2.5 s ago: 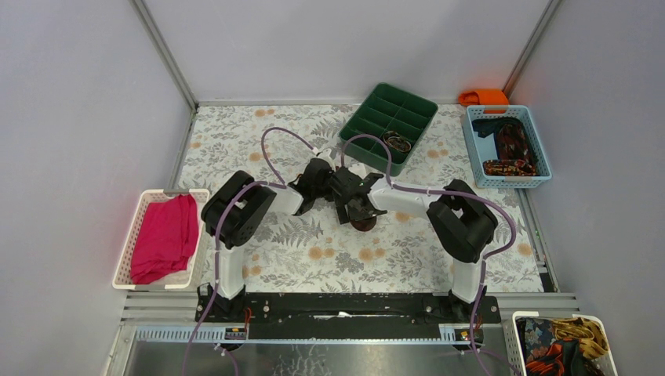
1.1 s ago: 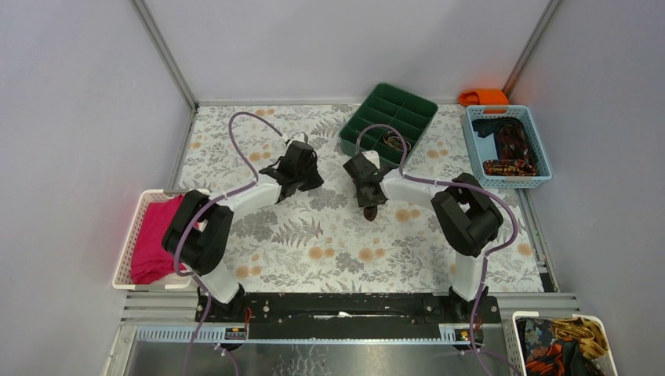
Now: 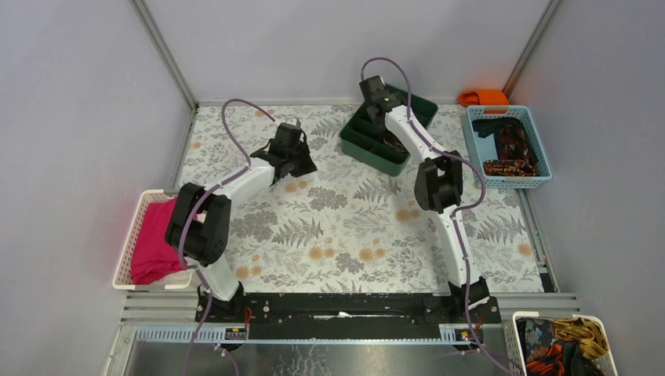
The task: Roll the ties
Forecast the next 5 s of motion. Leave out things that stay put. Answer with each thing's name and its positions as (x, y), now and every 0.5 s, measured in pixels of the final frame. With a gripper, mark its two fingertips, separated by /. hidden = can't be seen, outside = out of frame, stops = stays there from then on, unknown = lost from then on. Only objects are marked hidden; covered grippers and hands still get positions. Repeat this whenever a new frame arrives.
robot's right gripper: (385, 127)/(392, 124) (383, 132)/(390, 128) (365, 131)/(371, 127) (362, 139)/(368, 134) (358, 140)/(364, 135) (355, 139)/(361, 134) (355, 139)/(360, 133) (355, 136)/(361, 131) (353, 130)/(360, 125) (350, 138)/(356, 133) (350, 142)/(356, 138)

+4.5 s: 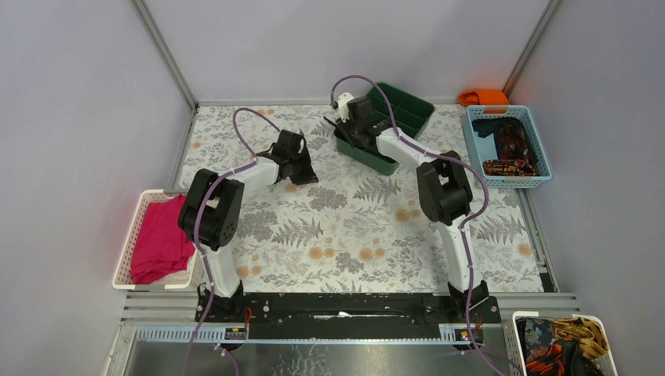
green compartment tray: (386, 128) (386, 128) (386, 128) (386, 128) (389, 129) (395, 134) (400, 137) stops
dark gold-patterned rolled tie: hidden (390, 142) (390, 142) (390, 143) (391, 147) (392, 151) (395, 154) stops
robot's right gripper: (350, 138)/(356, 133) (350, 142)/(356, 138) (351, 145)/(356, 141) (351, 146)/(357, 142) (351, 149)/(362, 142) (351, 145)/(366, 137) (361, 150)/(379, 141) (359, 151)/(379, 141) (357, 149)/(377, 140) stops

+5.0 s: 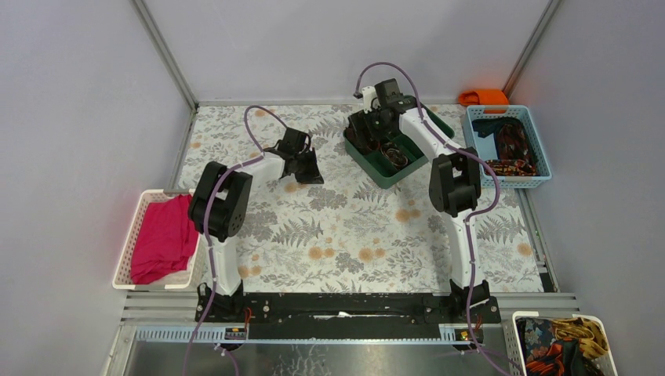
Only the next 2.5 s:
robot's right gripper: (356, 145)/(375, 135) (355, 141)/(375, 130) (358, 136)/(370, 129) (360, 140)/(361, 140) (359, 143)/(359, 143) (353, 146)/(365, 140)

